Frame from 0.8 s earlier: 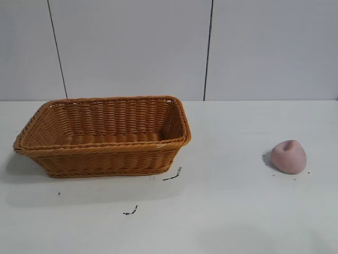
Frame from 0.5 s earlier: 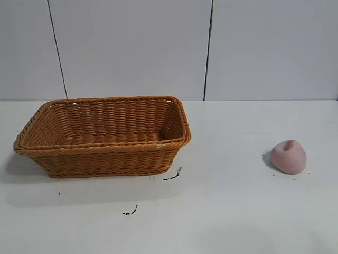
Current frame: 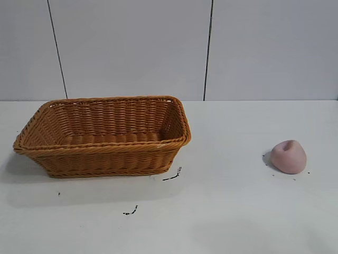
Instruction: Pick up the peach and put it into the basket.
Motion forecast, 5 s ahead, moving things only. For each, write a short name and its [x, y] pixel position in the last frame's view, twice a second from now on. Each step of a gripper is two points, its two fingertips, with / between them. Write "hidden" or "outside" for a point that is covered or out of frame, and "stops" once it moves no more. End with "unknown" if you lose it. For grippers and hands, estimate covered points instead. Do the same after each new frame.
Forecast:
pink peach: [288, 157] [288, 157] [288, 157] [290, 156] [292, 155] [304, 88] [231, 23] [129, 73] [112, 120] [113, 139] [111, 141]
black robot gripper: outside outside [283, 137]/[331, 138] [286, 146]/[322, 144] [290, 161]/[306, 155] [304, 92]/[318, 84] [231, 27]/[245, 17] [130, 79]/[141, 71] [101, 122]/[129, 110] [131, 124]/[169, 114] [188, 100]/[229, 96]

